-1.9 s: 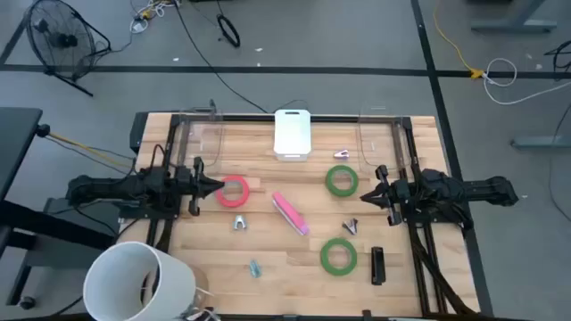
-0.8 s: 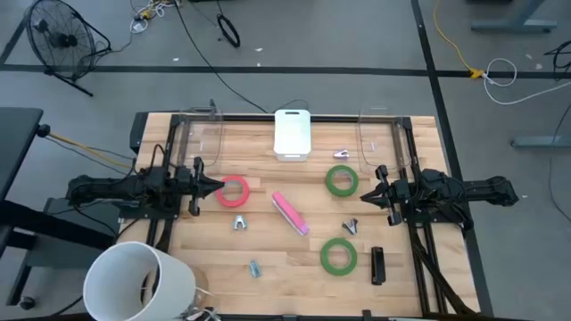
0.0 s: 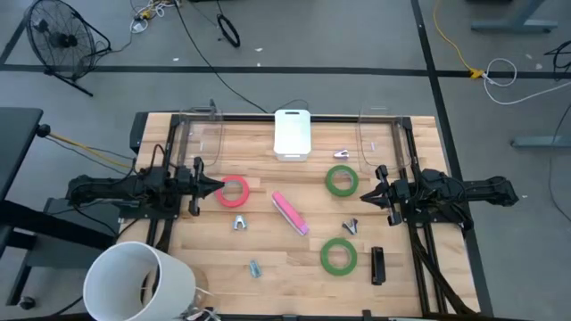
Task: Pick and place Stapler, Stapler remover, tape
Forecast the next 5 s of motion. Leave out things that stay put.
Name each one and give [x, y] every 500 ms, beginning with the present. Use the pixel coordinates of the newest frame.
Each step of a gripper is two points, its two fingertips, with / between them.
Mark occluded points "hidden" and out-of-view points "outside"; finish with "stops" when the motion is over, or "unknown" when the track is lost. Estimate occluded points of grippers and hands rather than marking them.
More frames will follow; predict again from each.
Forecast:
robot's left gripper: [225, 184]/[225, 186] [225, 184]/[225, 186] [225, 184]/[225, 186] [225, 184]/[225, 186] [225, 184]/[225, 186] [225, 184]/[225, 186] [225, 184]/[225, 185] [214, 169]/[214, 170] [197, 157]/[197, 158] [195, 146]/[195, 147] [212, 136]/[212, 137]

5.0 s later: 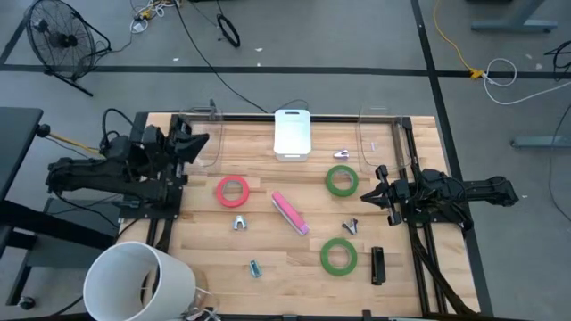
robot's left gripper: [212, 136]/[212, 137] [233, 130]/[233, 131] [254, 140]/[254, 141] [262, 164]/[262, 166] [253, 192]/[252, 198] [238, 208]/[236, 216] [235, 210]/[232, 219] [234, 199]/[232, 208] [234, 191]/[232, 208] [223, 194]/[220, 212] [230, 194]/[222, 210]

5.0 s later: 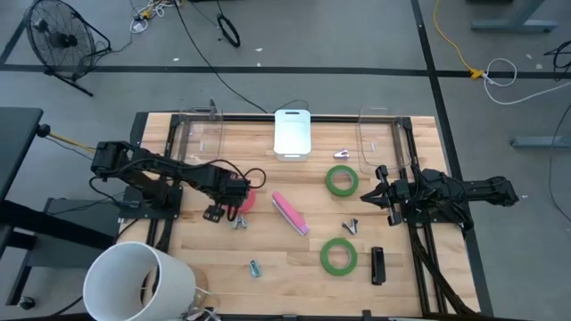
red tape roll: [239, 196] [240, 197] [239, 197] [239, 197] [237, 197] [236, 196] [242, 192] [249, 170] [223, 144] [200, 136] [194, 139]
robot's left gripper: [230, 194]/[222, 210] [238, 193]/[228, 209] [233, 196]/[222, 211] [236, 198]/[226, 210] [230, 201]/[224, 208] [229, 203]/[225, 207] [237, 199]/[235, 204] [250, 178]/[250, 183] [230, 152]/[232, 156] [203, 146]/[206, 150] [200, 149]/[204, 152]

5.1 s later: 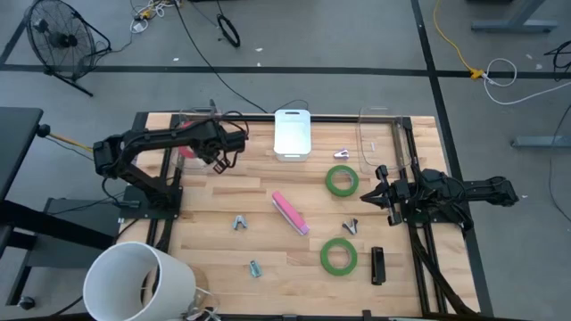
red tape roll: [194, 140] [194, 144] [201, 151] [208, 157] stops
robot's left gripper: [200, 148]/[204, 152] [203, 150]/[208, 154] [203, 151]/[208, 156] [202, 148]/[213, 157] [225, 147]/[234, 156] [270, 151]/[277, 161] [272, 164]/[281, 180] [280, 165]/[287, 182] stops
robot's right gripper: [361, 199]/[360, 198] [361, 199]/[360, 198] [361, 199]/[360, 198] [361, 199]/[360, 198] [361, 199]/[360, 198] [361, 199]/[360, 198] [361, 199]/[360, 198] [371, 191]/[370, 189] [393, 158]/[392, 157] [385, 156]/[384, 155] [354, 170]/[354, 169]

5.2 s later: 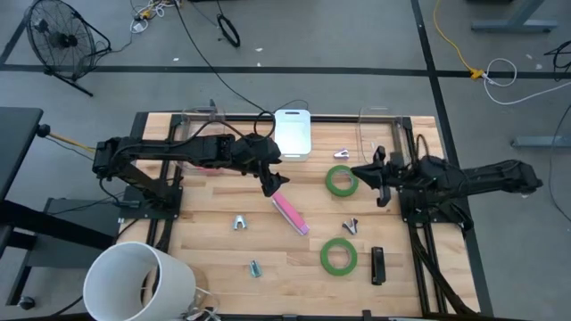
green tape roll: [342, 180] [342, 180] [342, 180] [342, 180] [342, 180] [340, 181] [337, 178] [330, 163] [325, 149] [323, 143] [313, 145]
robot's left gripper: [281, 162]/[289, 180] [286, 159]/[291, 178] [286, 159]/[291, 178] [286, 159]/[291, 178] [286, 159]/[291, 178] [286, 158]/[291, 178] [286, 159]/[291, 178] [285, 158]/[290, 177] [288, 139]/[294, 161] [294, 122]/[301, 145] [293, 120]/[301, 142]
robot's right gripper: [350, 171]/[350, 169] [341, 182]/[341, 180] [337, 196]/[340, 185] [336, 196]/[340, 183] [338, 198]/[342, 186] [339, 194]/[341, 190] [332, 194]/[333, 190] [324, 188]/[325, 185] [324, 160]/[324, 156] [335, 151]/[333, 146] [316, 164]/[314, 159]

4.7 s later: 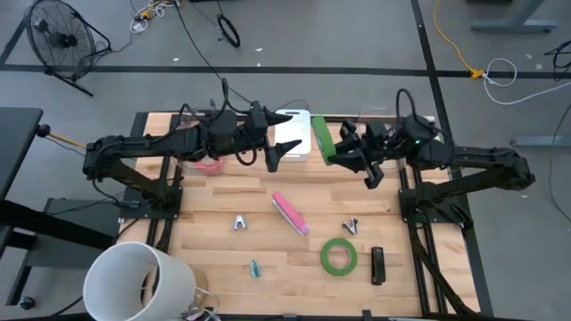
green tape roll: [323, 140] [306, 149] [302, 150] [299, 152] [292, 147] [285, 139] [245, 140] hidden hidden hidden hidden
robot's left gripper: [293, 118]/[301, 141] [293, 120]/[301, 143] [294, 121]/[301, 142] [296, 127]/[299, 138] [297, 131]/[299, 138] [279, 120]/[282, 125] [233, 123]/[237, 128] [201, 122]/[206, 126] [191, 129]/[196, 132] [186, 133]/[190, 137] [188, 133]/[195, 139]
robot's right gripper: [327, 158]/[325, 153] [310, 166]/[308, 161] [300, 170]/[298, 165] [300, 169]/[298, 165] [304, 176]/[296, 161] [314, 164]/[310, 150] [321, 165]/[318, 154] stops

